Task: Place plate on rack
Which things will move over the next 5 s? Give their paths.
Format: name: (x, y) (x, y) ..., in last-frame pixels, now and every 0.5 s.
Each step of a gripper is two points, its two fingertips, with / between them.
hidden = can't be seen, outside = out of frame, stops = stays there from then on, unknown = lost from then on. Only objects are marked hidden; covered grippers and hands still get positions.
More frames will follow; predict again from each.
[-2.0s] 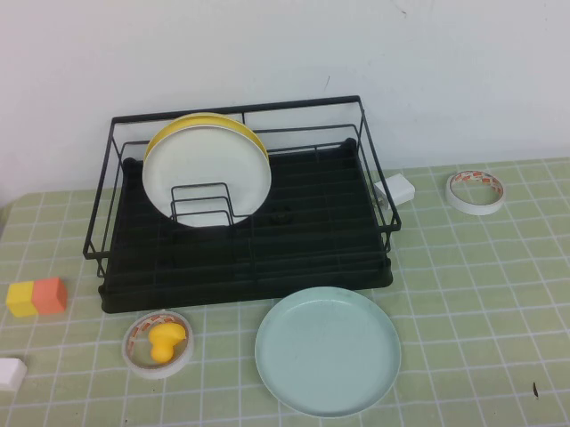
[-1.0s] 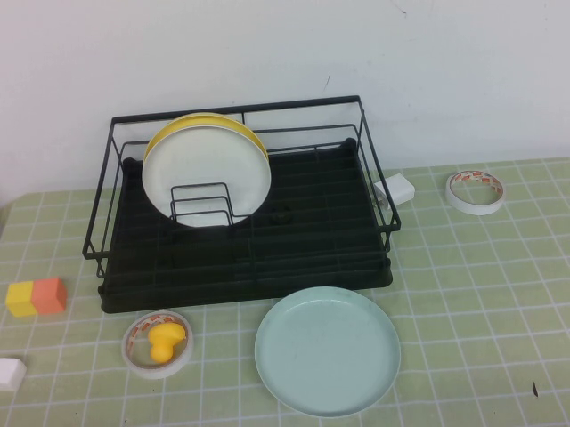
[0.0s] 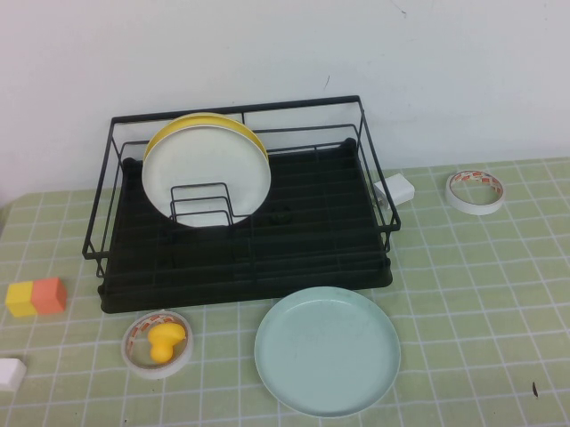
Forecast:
light blue plate: (327, 351) (327, 351) (327, 351) (327, 351) (327, 351) (327, 351) (327, 351) (319, 352) (280, 354) (241, 356) (196, 330)
robot's left gripper: outside outside outside outside outside outside outside outside outside (81, 391)/(89, 384) (103, 391)/(125, 381)
robot's right gripper: outside outside outside outside outside (467, 318)/(467, 318) (393, 314)/(411, 303) (386, 342)/(398, 335) (380, 338)/(381, 338) (354, 274)/(354, 274) (249, 266)/(249, 265)

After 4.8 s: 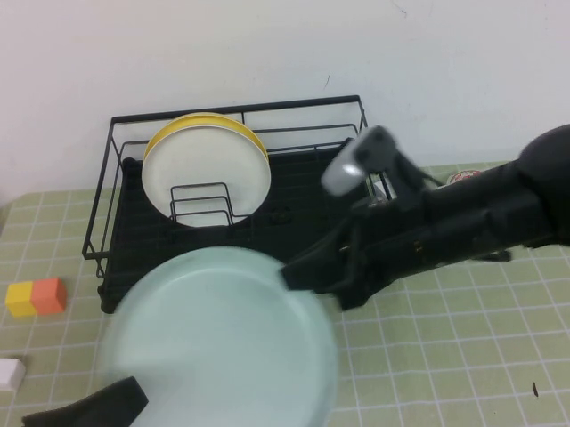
light blue plate: (218, 358) (163, 289) (135, 219) (204, 160) (214, 162) (207, 186) (202, 190) stops
robot's left gripper: (103, 403)/(128, 390) (101, 359)/(109, 360) (29, 188)/(42, 195) (167, 115)/(172, 124) (189, 108)/(193, 116) (177, 122)/(193, 151) (96, 29)/(101, 31) outside outside outside outside
robot's right gripper: (287, 275)/(288, 274) (231, 239)/(235, 228) (276, 113)/(286, 68) (382, 128)/(382, 127) (398, 129)/(398, 129) (415, 143)/(415, 143) outside outside outside outside outside

